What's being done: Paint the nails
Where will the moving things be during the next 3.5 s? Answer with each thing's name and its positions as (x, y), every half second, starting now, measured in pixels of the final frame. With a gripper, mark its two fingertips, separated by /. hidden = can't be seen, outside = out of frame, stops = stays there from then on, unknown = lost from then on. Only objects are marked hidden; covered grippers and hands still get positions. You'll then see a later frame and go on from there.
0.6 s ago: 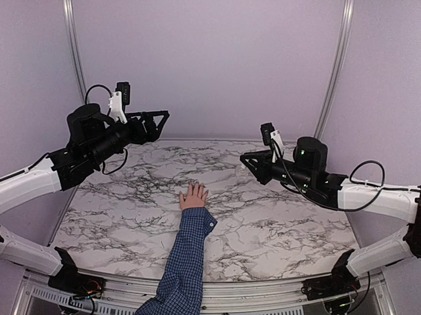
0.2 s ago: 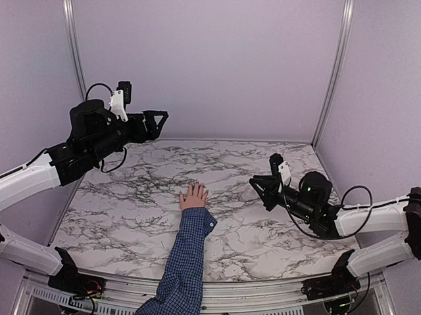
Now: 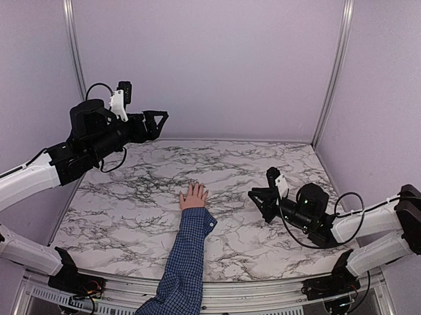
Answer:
clear nail polish bottle: (249, 203) (244, 211) (241, 216) stops
robot's left gripper: (143, 116)/(166, 115) (143, 117)/(167, 116) (144, 118)/(167, 117) (145, 120)/(169, 120) (145, 121)/(169, 121) (144, 118)/(168, 116) (140, 123)/(162, 119) (136, 152)/(158, 147)
robot's right gripper: (250, 192)/(252, 190) (243, 202)/(246, 200) (240, 208)/(242, 206) (239, 209)/(242, 206) (234, 213)/(246, 200) (217, 174)/(237, 158) (230, 156)/(248, 148) (249, 158)/(268, 156)

